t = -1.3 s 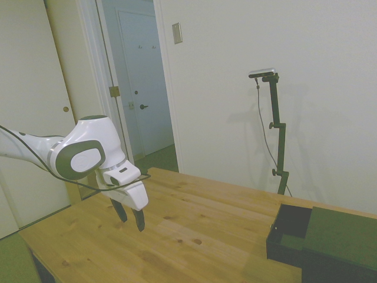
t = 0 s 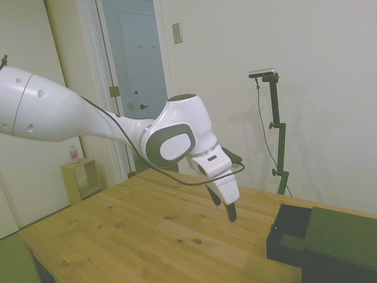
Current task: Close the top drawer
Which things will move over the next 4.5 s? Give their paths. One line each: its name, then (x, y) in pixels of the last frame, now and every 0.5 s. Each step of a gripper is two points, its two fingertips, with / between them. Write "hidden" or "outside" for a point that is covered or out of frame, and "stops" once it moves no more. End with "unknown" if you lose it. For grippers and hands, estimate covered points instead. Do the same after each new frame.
gripper: (232, 218)/(218, 203) (259, 225)/(245, 207) (258, 228)/(244, 209) (244, 227)/(233, 207) (253, 240)/(246, 221) (262, 237)/(259, 230) (271, 232)/(271, 232) (284, 237)/(284, 237) (298, 244)/(298, 244) (299, 243)/(299, 243)

